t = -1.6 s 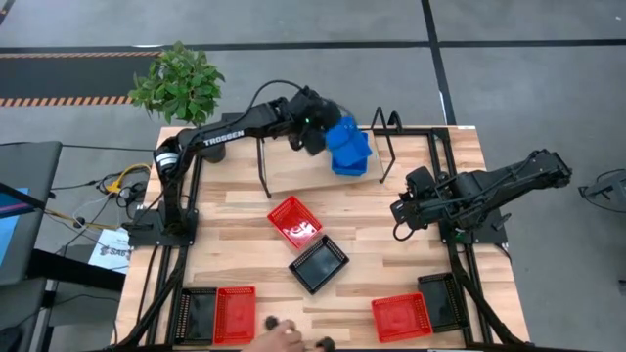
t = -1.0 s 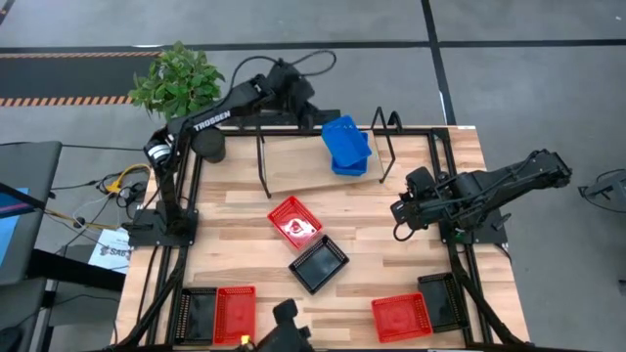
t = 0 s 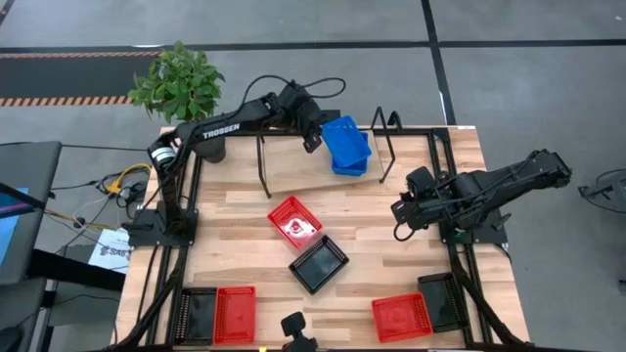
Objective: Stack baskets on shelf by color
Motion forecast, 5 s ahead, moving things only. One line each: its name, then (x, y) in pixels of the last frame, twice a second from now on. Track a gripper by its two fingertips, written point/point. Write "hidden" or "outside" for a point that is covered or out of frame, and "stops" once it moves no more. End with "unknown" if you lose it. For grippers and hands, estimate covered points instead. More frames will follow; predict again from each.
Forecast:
blue basket: (345, 141) (347, 145) (349, 148) (351, 152) (352, 152) (358, 151) stops
blue basket: (350, 154) (350, 154) (350, 154) (351, 154) (352, 154) (358, 152) stops
robot's left gripper: (321, 128)/(321, 128) (327, 125)/(327, 125) (328, 132)/(328, 132) (319, 151)/(319, 151) (332, 161)/(332, 161) (343, 164)/(343, 164) (339, 144)/(339, 144) (341, 139)/(341, 139) (333, 152)/(333, 152) (306, 192)/(306, 192) (287, 208)/(287, 208)
robot's right gripper: (400, 194)/(408, 188) (396, 192)/(405, 186) (394, 191)/(403, 186) (393, 191)/(402, 186) (393, 195)/(401, 189) (391, 195)/(399, 190) (390, 197)/(398, 192) (390, 197)/(398, 192) (395, 214)/(402, 208) (416, 264)/(425, 259) (423, 296)/(430, 292)

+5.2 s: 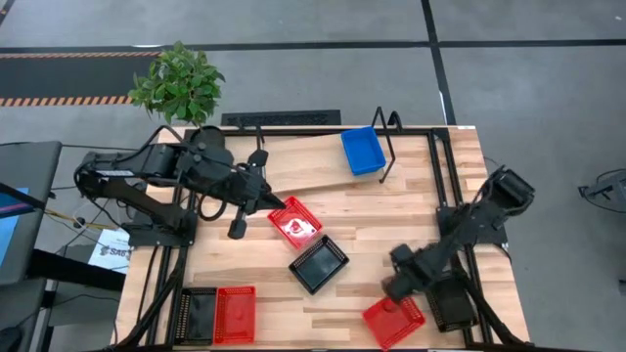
red basket: (294, 222) (294, 222) (294, 222) (294, 222) (294, 222) (294, 222) (294, 222) (294, 222) (295, 222) (298, 223) (307, 190)
black basket: (450, 301) (449, 303) (448, 304) (441, 294) (406, 259) (369, 228) stops
robot's left gripper: (285, 206)/(285, 206) (283, 204)/(283, 204) (280, 207)/(280, 207) (281, 205)/(281, 205) (281, 200)/(281, 200) (287, 186)/(287, 190) (299, 200)/(295, 211) (311, 204)/(305, 212) (310, 208)/(305, 214) (307, 211)/(307, 211) (321, 173)/(321, 173)
robot's right gripper: (408, 281)/(414, 278) (362, 240)/(368, 235) (419, 286)/(425, 281) (433, 290)/(440, 288) (389, 244)/(395, 241) (352, 227)/(357, 222) (374, 248)/(379, 243) (379, 251)/(384, 246) stops

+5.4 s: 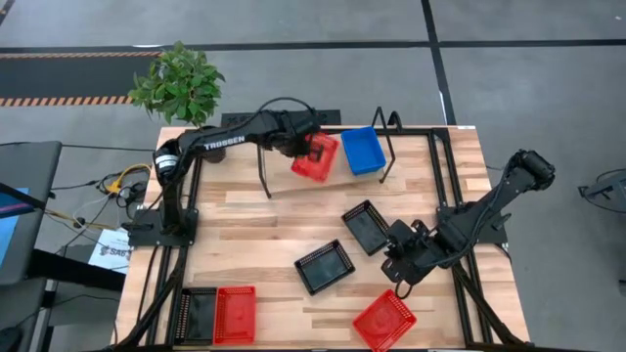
red basket: (315, 156) (324, 143) (326, 152) stops
robot's left gripper: (300, 152)/(301, 152) (307, 144)/(308, 143) (310, 153)/(311, 153) (311, 157)/(312, 156) (309, 156)/(312, 155) (310, 156)/(312, 156) (312, 157)/(314, 157) (308, 153)/(313, 154) (289, 162)/(297, 169) (253, 213)/(254, 225) (237, 256)/(236, 269)

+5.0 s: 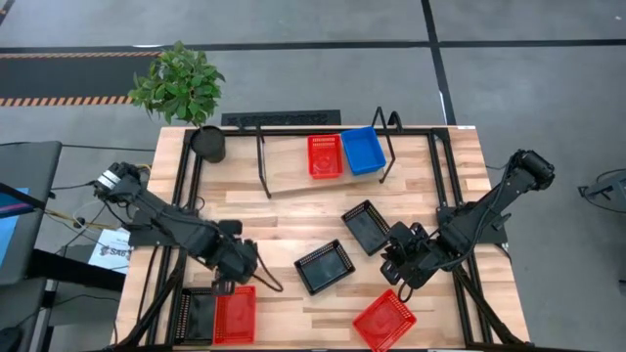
red basket: (235, 315) (235, 315) (235, 315) (235, 315) (235, 315) (235, 310) (247, 292) (268, 269) (304, 165) (314, 135) (322, 139)
robot's left gripper: (237, 256)/(236, 269) (239, 276)/(237, 288) (239, 279)/(237, 290) (242, 281)/(241, 293) (239, 281)/(237, 293) (237, 282)/(236, 289) (241, 279)/(241, 279) (268, 244)/(268, 244) (296, 143)/(296, 143) (304, 114)/(304, 114) (321, 122)/(321, 122)

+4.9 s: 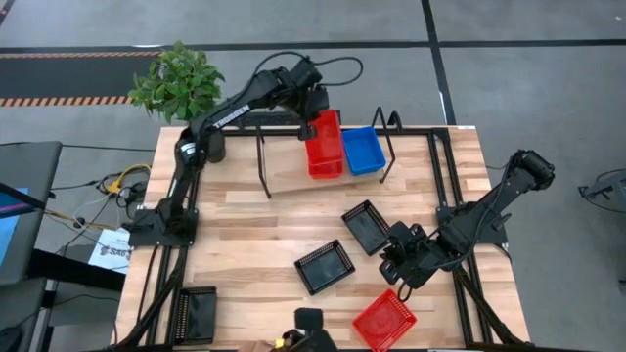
red basket: (384, 321) (384, 321) (384, 321) (384, 321) (384, 321) (382, 316) (380, 309) (378, 303) (364, 254) (351, 212) (337, 190)
red basket: (323, 137) (321, 147) (323, 151) stops
robot's left gripper: (320, 118)/(320, 118) (320, 126)/(320, 126) (321, 125)/(321, 128) (325, 120)/(324, 127) (322, 183)/(320, 189) (301, 266)/(295, 270) (289, 278)/(282, 283) (293, 240)/(289, 248) (298, 199)/(300, 208) (284, 184)/(291, 194) (297, 182)/(306, 195)
robot's right gripper: (380, 258)/(385, 253) (380, 258)/(385, 253) (380, 258)/(385, 253) (380, 258)/(385, 253) (385, 267)/(390, 262) (401, 301)/(407, 296) (401, 308)/(408, 301) (394, 288)/(394, 287) (384, 234)/(384, 234) (374, 196)/(375, 195) (359, 177)/(360, 177)

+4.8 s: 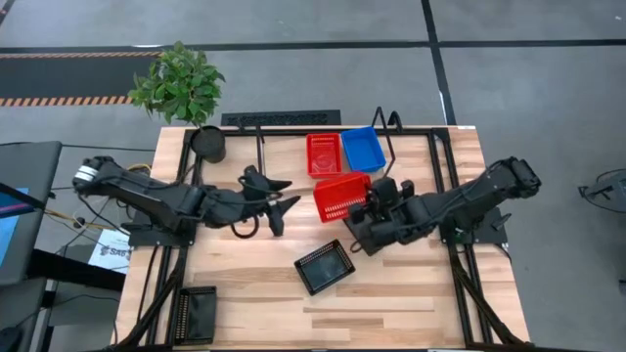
red basket: (342, 197) (330, 180) (324, 177) (320, 173) (321, 166) (312, 143) (315, 130) (318, 138) (316, 143) (317, 150) (319, 152)
robot's left gripper: (292, 182)/(300, 195) (299, 180)/(308, 193) (297, 173)/(307, 184) (297, 174)/(298, 175) (298, 160)/(298, 160) (296, 125)/(296, 125) (305, 104)/(305, 104) (316, 116)/(316, 116) (314, 122)/(314, 122) (315, 123)/(314, 126) (322, 118)/(322, 124)
robot's right gripper: (364, 184)/(365, 184) (351, 169)/(353, 168) (344, 166)/(344, 165) (342, 166)/(343, 165) (340, 173)/(348, 168) (356, 204)/(368, 194) (363, 222)/(373, 213) (365, 226)/(375, 218) stops

